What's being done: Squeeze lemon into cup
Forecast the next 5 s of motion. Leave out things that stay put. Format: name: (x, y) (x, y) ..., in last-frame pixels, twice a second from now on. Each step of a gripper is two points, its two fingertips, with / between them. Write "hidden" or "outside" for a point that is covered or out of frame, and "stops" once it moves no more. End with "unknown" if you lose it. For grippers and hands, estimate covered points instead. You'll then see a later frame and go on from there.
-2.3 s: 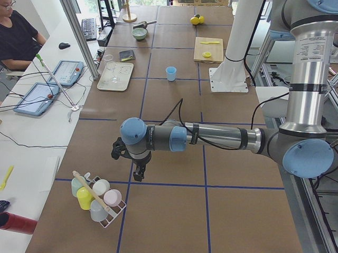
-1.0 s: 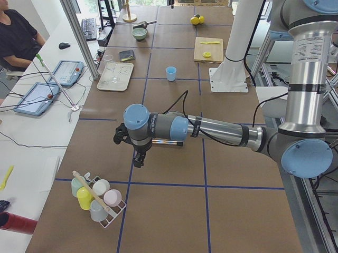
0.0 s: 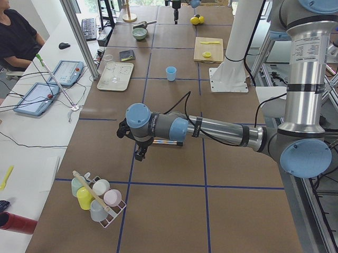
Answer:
yellow lemon slice: (208, 54) (208, 54) (208, 54) (208, 54) (208, 54) (208, 54) (208, 54) (207, 54) (205, 53) (199, 51) (191, 53)
robot's right gripper: (174, 23)/(173, 20) (183, 33)/(183, 29) (195, 43)/(195, 39) (202, 51)/(202, 45) (206, 55)/(207, 48) (206, 56)/(207, 50) (206, 57)/(206, 51) (204, 55)/(204, 52) (202, 54)/(203, 51) (198, 52)/(199, 49) (189, 54)/(191, 51)

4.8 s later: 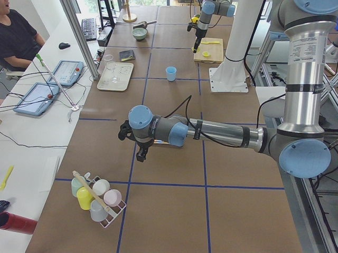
yellow lemon slice: (194, 50) (185, 57) (175, 63) (173, 66) (173, 67) (173, 68) hidden hidden hidden hidden hidden
robot's left gripper: (144, 158)/(151, 142) (144, 158)/(151, 142) (144, 158)/(151, 142) (144, 158)/(151, 142) (144, 158)/(151, 142) (145, 158)/(152, 142) (145, 158)/(152, 142) (147, 150)/(152, 136) (152, 146)/(155, 134) (154, 149)/(156, 137) (154, 148)/(157, 138)
robot's right gripper: (193, 53)/(194, 50) (182, 57)/(184, 55) (172, 65)/(174, 62) (170, 69)/(172, 66) (169, 70)/(171, 67) (169, 70)/(172, 66) (169, 69)/(172, 65) (170, 54)/(173, 49) (171, 39)/(173, 34) stops

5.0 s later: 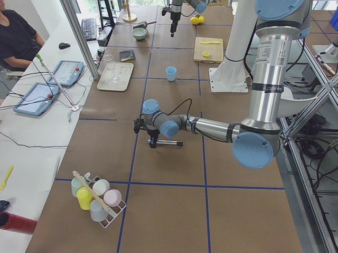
steel muddler with black tip: (165, 142) (165, 141) (165, 138) (164, 109) (163, 87) (162, 69) (161, 50) (163, 55) (166, 62) (167, 64) (166, 61)
robot's left gripper: (154, 148)/(157, 138) (155, 146)/(157, 138) (155, 140)/(156, 136) (153, 111)/(154, 108) (159, 81)/(161, 78) (154, 53)/(156, 51) (155, 44)/(157, 42) (158, 52)/(160, 50) (161, 58)/(162, 56) stops

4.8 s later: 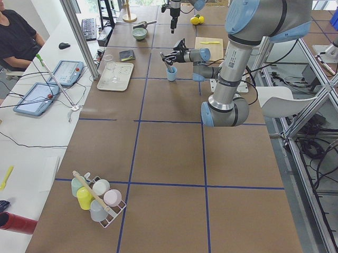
steel muddler with black tip: (167, 64) (164, 55) (160, 46) (159, 62) (158, 84) (157, 106) (162, 120) (169, 130) (169, 133) (169, 135) (169, 136)
robot's left gripper: (162, 60)/(164, 58) (163, 52)/(165, 49) (156, 41)/(158, 38) (149, 47)/(151, 45) (144, 78)/(145, 76) (146, 104)/(147, 101) (152, 128)/(153, 125) (159, 133)/(160, 130) (159, 136)/(160, 133) stops
robot's right gripper: (171, 33)/(173, 28) (171, 32)/(173, 27) (169, 28)/(171, 23) stops

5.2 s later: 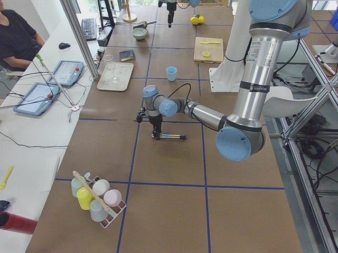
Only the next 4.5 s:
robot's left gripper: (158, 139)/(160, 134) (148, 136)/(151, 126) (139, 144)/(144, 130) (140, 165)/(148, 149) (147, 173)/(151, 155) (149, 169)/(152, 152) (146, 166)/(150, 148) (145, 164)/(150, 146) (145, 162)/(149, 145) (144, 161)/(149, 144)
robot's right gripper: (168, 27)/(170, 22) (167, 25)/(169, 20) (162, 14)/(163, 9) (162, 3)/outside outside stops

